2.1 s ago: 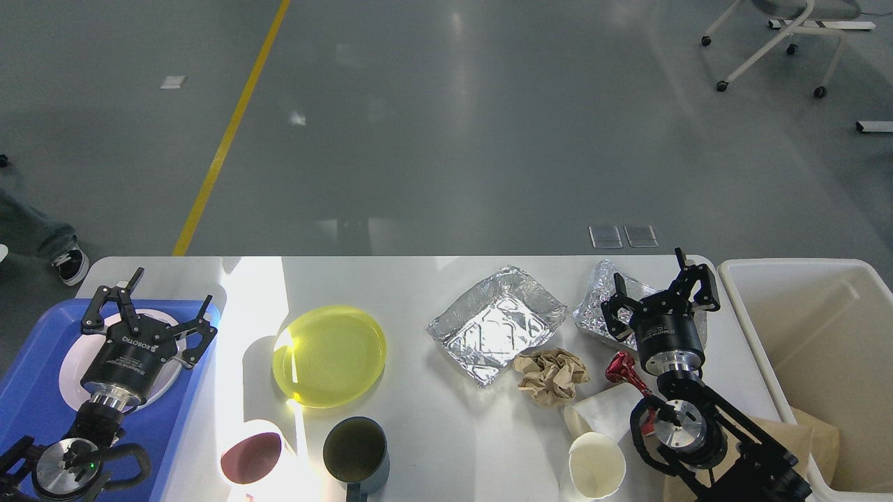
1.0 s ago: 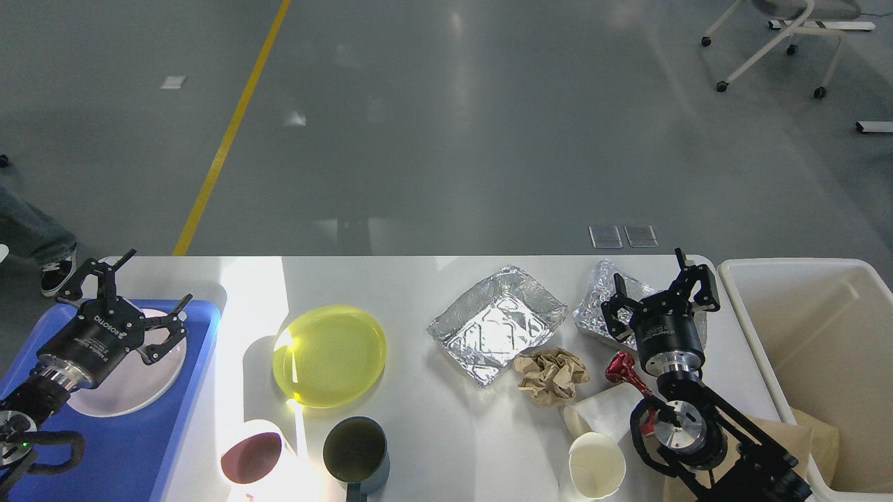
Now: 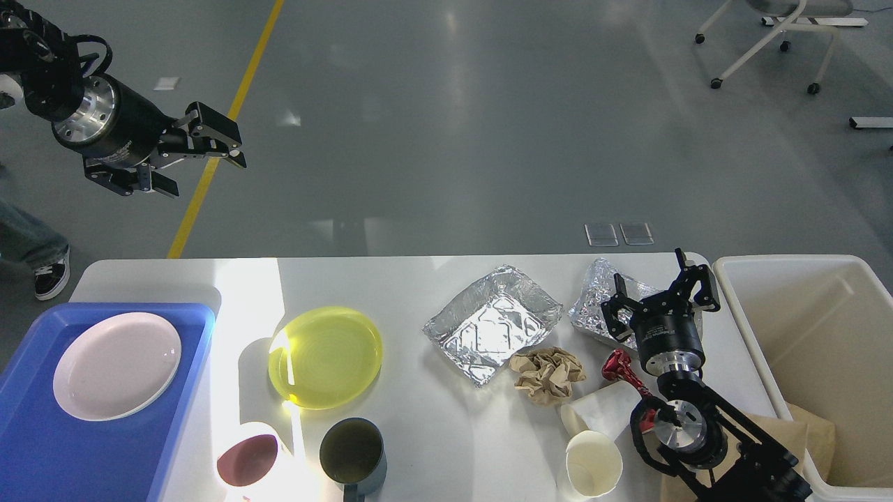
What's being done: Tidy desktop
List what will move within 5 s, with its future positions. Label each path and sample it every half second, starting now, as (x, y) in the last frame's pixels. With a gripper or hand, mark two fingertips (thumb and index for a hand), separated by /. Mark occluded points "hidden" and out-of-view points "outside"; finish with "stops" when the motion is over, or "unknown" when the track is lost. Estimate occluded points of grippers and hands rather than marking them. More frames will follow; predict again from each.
dark teal mug: (356, 456) (356, 456) (356, 456) (356, 456) (356, 456) (356, 456) (356, 456) (356, 456) (355, 454) (353, 449) (331, 400)
white office chair: hidden hidden hidden (0, 185) (0, 179) (0, 195) hidden (0, 190) (0, 178) (0, 169) (8, 167)
robot's left gripper: (237, 160)/(175, 186) (303, 193)/(225, 197) (309, 252)/(217, 262) (311, 292)/(225, 305) (265, 370)/(192, 377) (278, 403)/(216, 408) (336, 390)/(281, 383) (352, 428)/(308, 401) (334, 432)/(330, 430) (324, 432)/(324, 432) (309, 371)/(309, 371)

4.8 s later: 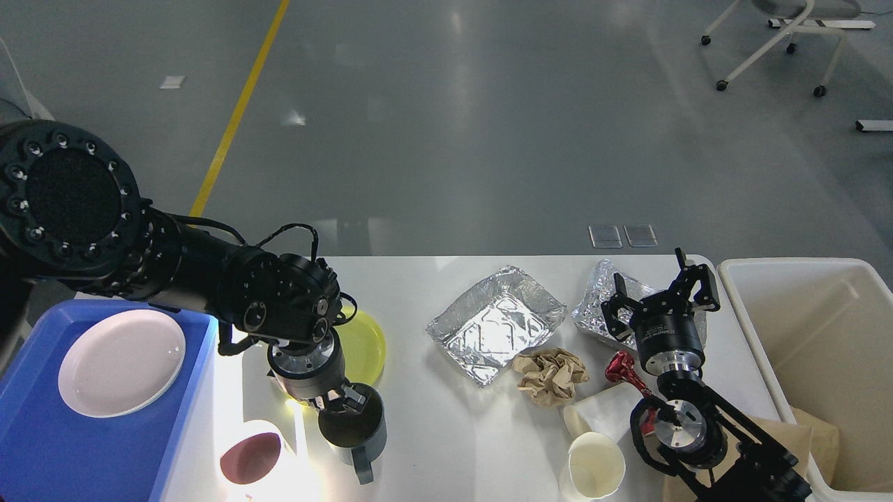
dark teal mug: (353, 425) (301, 366) (274, 319) (103, 335) (62, 443) (82, 449) (85, 456) (82, 465) stops
white office chair: (0, 167) (20, 167) (25, 167) (30, 161) (25, 160) (27, 160) (28, 160) (28, 160) (35, 158) (50, 153) (64, 150)
hand on the left: outside outside outside outside (15, 135)/(15, 149) (28, 139)/(31, 155) (28, 139)/(33, 156) (34, 146)/(31, 163) (41, 151)/(34, 167) (43, 156)/(35, 172) outside
hand on the right: outside outside outside outside outside outside outside outside outside (23, 17)/(35, 1) (48, 17)/(64, 4)
robot's left gripper: (326, 404)/(326, 404) (270, 340)/(270, 340) (235, 302)/(235, 302) (48, 339)/(48, 339) (22, 447)/(22, 447) (45, 450)/(45, 450) (51, 460)/(51, 460) (51, 470)/(45, 471) (83, 454)/(12, 479) (49, 454)/outside (76, 318)/outside

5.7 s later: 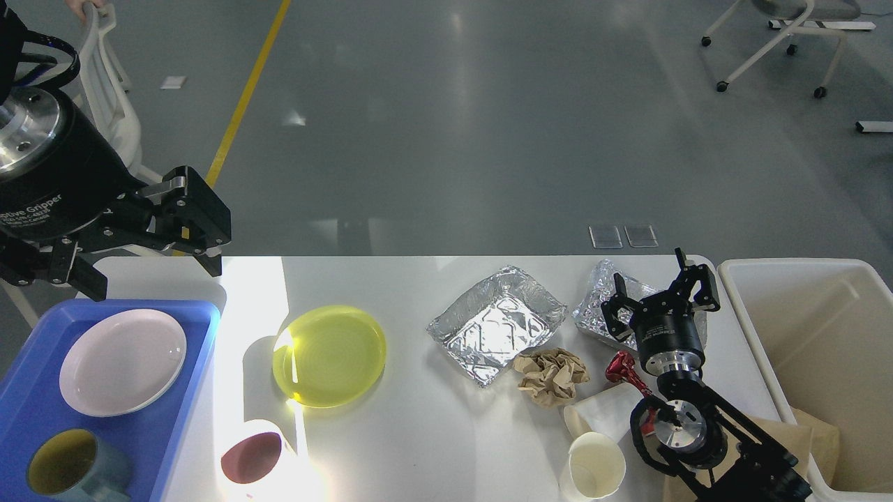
pink mug: (255, 460) (255, 460) (255, 460) (255, 460) (255, 460) (255, 460) (250, 456) (239, 414) (226, 350) (169, 337) (14, 365)
white office chair: (84, 146) (82, 146) (72, 143) (67, 139) (67, 139) (67, 139) (67, 139) (67, 139) (66, 139) (62, 140) (51, 143)
hand on the right: (84, 18)/(105, 8) (82, 20)/(104, 9) (67, 22)/(86, 7) (49, 27)/(67, 10) (49, 27)/(67, 10) (49, 27)/(67, 10) (48, 28)/(67, 11) (49, 27)/(67, 10) (48, 26)/(67, 10) (45, 22)/(66, 10) (31, 25)/(55, 17)
robot's left gripper: (216, 263)/(112, 284) (237, 318)/(138, 333) (254, 399)/(180, 399) (239, 438)/(179, 421) (250, 445)/(208, 435) (231, 449)/(221, 447) (223, 454)/(223, 454) (204, 409)/(204, 409) (203, 331)/(203, 331) (107, 332)/(104, 332) outside

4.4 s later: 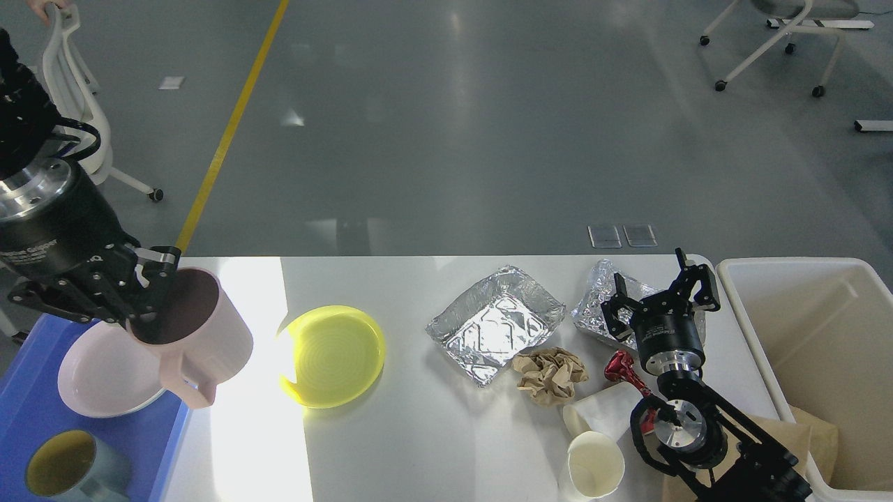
pink mug: (191, 333) (15, 365) hidden (0, 455) (0, 466) stops
white office chair: (63, 139) (53, 142) (36, 151) (16, 158) (0, 167) stops
hand on the right: (46, 22)/(67, 10) (34, 24)/(57, 15) (14, 33)/(41, 27) (3, 46)/(21, 39) outside outside outside outside outside outside outside
robot's left gripper: (129, 330)/(127, 331) outside outside outside outside outside outside outside (42, 182)/outside (208, 195)/(109, 208) (255, 226)/(158, 246)

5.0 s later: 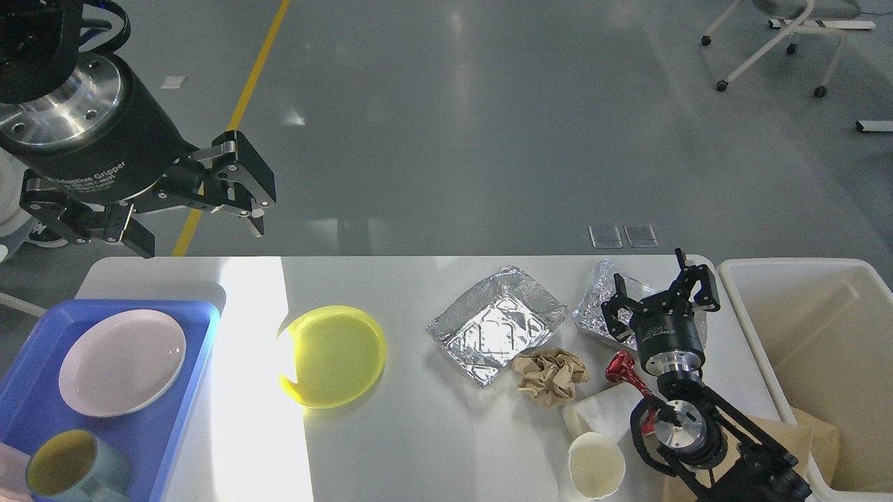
yellow plate: (329, 357) (329, 357) (329, 357) (329, 357) (329, 357) (329, 357) (330, 357) (330, 357) (333, 359) (348, 362) (330, 340)
white office chair: (0, 167) (0, 167) (0, 167) (0, 167) (7, 165) (17, 161) (23, 160) stops
hand on the right: outside outside outside outside (0, 53)/(14, 47) (6, 48)/(25, 44) (14, 45)/(33, 41) stops
robot's left gripper: (255, 223)/(157, 242) (266, 294)/(192, 318) (277, 339)/(220, 363) (277, 352)/(225, 372) (286, 353)/(241, 366) (280, 362)/(251, 371) (280, 361)/(261, 368) (282, 363)/(268, 368) (278, 374)/(278, 374) (292, 372)/(292, 372) (266, 346)/(266, 346)

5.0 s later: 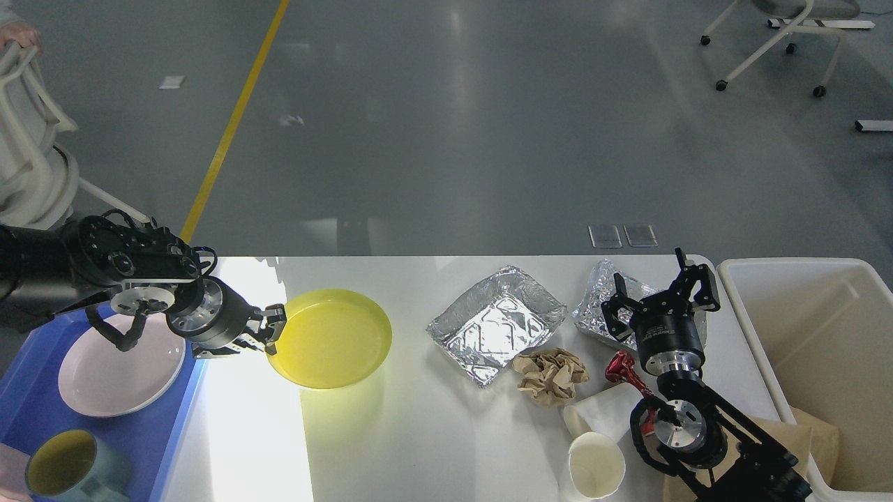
yellow plate: (329, 339) (313, 282) (269, 246) (106, 250) (70, 323) (102, 352) (114, 357) (121, 361) stops
white office chair: (25, 160) (25, 160) (25, 160) (25, 160) (22, 160) (18, 161) (10, 165) (0, 167) stops
hand on the right: (18, 45)/(39, 43) (18, 45)/(39, 43) (16, 44)/(36, 42) (14, 42)/(34, 39) (7, 42)/(26, 39) (3, 44)/(18, 40) (0, 49)/(7, 43) outside outside outside outside
robot's left gripper: (263, 345)/(263, 345) (238, 287)/(238, 287) (216, 263)/(216, 263) (26, 286)/(26, 286) outside (45, 389)/(45, 389) (61, 378)/(33, 404) (68, 352)/(18, 399) (54, 197)/(25, 250) (42, 92)/(80, 155) (93, 128)/(161, 171)

